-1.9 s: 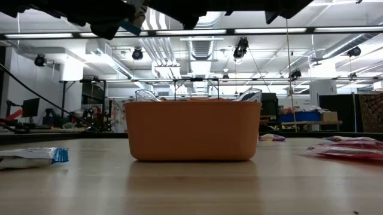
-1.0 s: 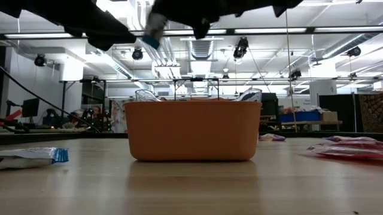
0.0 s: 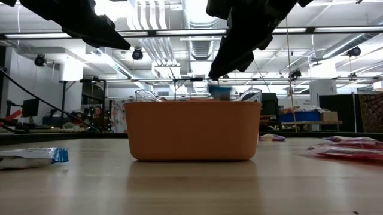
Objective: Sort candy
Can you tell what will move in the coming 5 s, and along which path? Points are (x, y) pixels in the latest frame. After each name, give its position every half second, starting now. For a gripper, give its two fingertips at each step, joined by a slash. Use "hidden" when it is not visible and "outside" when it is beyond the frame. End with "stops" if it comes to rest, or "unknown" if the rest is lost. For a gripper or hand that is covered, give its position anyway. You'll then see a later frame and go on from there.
pink and purple candy packet: (344, 140) (344, 140) (344, 140) (344, 140) (344, 140) (344, 140) (343, 140) (339, 139) (335, 138) (279, 92) (234, 75)
robot's left gripper: (128, 47)/(123, 42) (128, 47)/(123, 43) (125, 46)/(119, 43) (123, 48)/(118, 46) (128, 40)/(121, 39) (130, 42)/(125, 42) (132, 46)/(128, 47) (132, 47)/(128, 47) (135, 46)/(131, 46) (132, 53)/(129, 52) (116, 70)/(114, 68)
robot's right gripper: (214, 71)/(212, 77) (219, 70)/(217, 78) (278, 74)/(277, 81) (307, 68)/(311, 69) (312, 94)/(319, 93) (335, 118)/(347, 114) (345, 137)/(359, 132) (341, 150)/(352, 148) (335, 141)/(335, 141) (271, 90)/(271, 90) (226, 69)/(226, 69)

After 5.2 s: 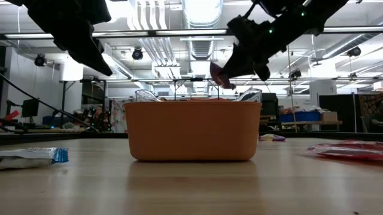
small red candy packet: hidden hidden hidden hidden hidden hidden hidden hidden hidden (117, 53) (148, 57)
robot's left gripper: (110, 73)/(107, 69) (106, 76)/(103, 71) (86, 82)/(84, 74) (33, 92)/(33, 80) outside outside outside outside outside (98, 59)/(98, 59) (155, 39)/(155, 39)
robot's right gripper: (219, 77)/(219, 77) (217, 87)/(218, 88) (214, 83)/(221, 88) (214, 84)/(221, 89) (214, 84)/(221, 89) (214, 84)/(221, 89) (214, 83)/(221, 89) (214, 83)/(221, 89) (215, 84)/(221, 89) (217, 74)/(223, 80) (224, 52)/(229, 61)

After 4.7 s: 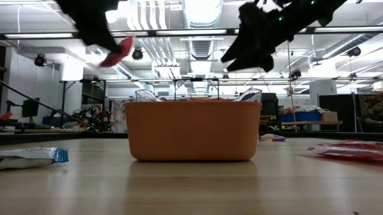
small red candy packet: (117, 53) (164, 60) (181, 76) (184, 86) hidden hidden hidden hidden hidden hidden hidden
purple and yellow candy packet: (271, 137) (271, 137) (271, 137) (271, 137) (271, 137) (271, 137) (271, 137) (271, 137) (271, 137) (272, 137) (265, 119)
robot's left gripper: (117, 53)/(117, 53) (167, 48)/(167, 48) (181, 77)/(181, 77) (181, 81)/(183, 81) (180, 82)/(184, 81) (175, 55)/(177, 53) (162, 16)/(161, 8) (155, 6)/outside stops
robot's right gripper: (222, 62)/(227, 70) (225, 55)/(229, 63) (227, 53)/(231, 63) (227, 53)/(232, 63) (227, 53)/(232, 63) (230, 64)/(238, 72) (243, 88)/(253, 93) (267, 107)/(278, 109) (272, 130)/(284, 130) (273, 141)/(282, 141) (276, 136)/(277, 136)

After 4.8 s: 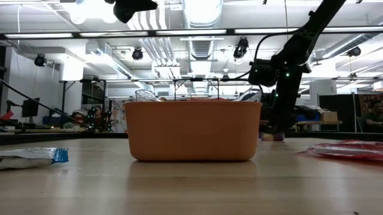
purple and yellow candy packet: (272, 137) (252, 83) (232, 41) (207, 47) (190, 69) (182, 90) (183, 92) hidden hidden hidden hidden
robot's left gripper: (155, 5)/outside (152, 11)/(149, 1) (149, 21)/(147, 11) (141, 4)/outside outside outside outside outside (124, 12)/outside (73, 60)/(70, 46) (23, 100)/(9, 92)
robot's right gripper: (277, 139)/(277, 139) (266, 106)/(267, 106) (229, 34)/(229, 34) (203, 49)/(203, 49) (186, 65)/(186, 65) (181, 91)/(181, 91) (181, 91)/(182, 91) (181, 92)/(183, 92) (189, 69)/(191, 71) (210, 38)/(211, 43) (215, 37)/(214, 42)

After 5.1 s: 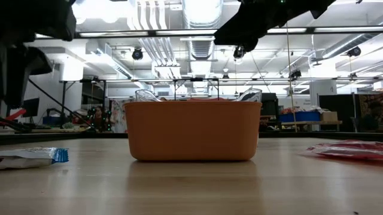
small red candy packet: hidden hidden hidden (20, 150) hidden hidden (23, 148) (28, 118) (102, 65) (157, 54) (186, 81)
robot's left gripper: (16, 106)/(1, 99) (21, 131)/(1, 131) (21, 151)/outside (13, 155)/(11, 155) (32, 124)/(32, 124) (16, 139)/outside (13, 156)/outside (14, 131)/(12, 132) (106, 59)/(106, 59) (157, 50)/(157, 50) (184, 78)/(184, 78)
robot's right gripper: (215, 37)/(214, 42) (216, 38)/(215, 43) (216, 37)/(216, 43) (216, 37)/(216, 43) (216, 37)/(216, 43) (217, 35)/(216, 41) (217, 35)/(216, 41) (217, 35)/(216, 41) (217, 35)/(216, 41) (217, 35)/(216, 41) (217, 44)/(220, 49)

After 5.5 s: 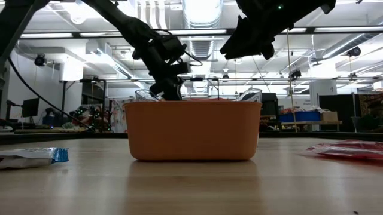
large red snack pouch: (351, 150) (351, 150) (351, 150) (351, 150) (351, 150) (351, 150) (351, 149) (350, 148) (344, 143) (339, 143) (337, 152)
robot's left gripper: (182, 107)/(182, 107) (180, 108)/(179, 109) (173, 77)/(172, 76) (152, 47)/(150, 45) (141, 43)/(140, 39) (147, 47)/(146, 44) (148, 50)/(147, 47) (148, 50)/(147, 47) (148, 50)/(147, 47) (148, 50)/(147, 47) (146, 56)/(145, 53)
robot's right gripper: (221, 53)/(225, 57) (223, 55)/(227, 59) (224, 56)/(228, 62) (251, 54)/(253, 66) (349, 101)/(356, 106) (360, 123)/(365, 123) (365, 154)/(371, 147) (363, 150)/(367, 146) (354, 135)/(354, 135) (327, 104)/(327, 104) (315, 103)/(317, 104)

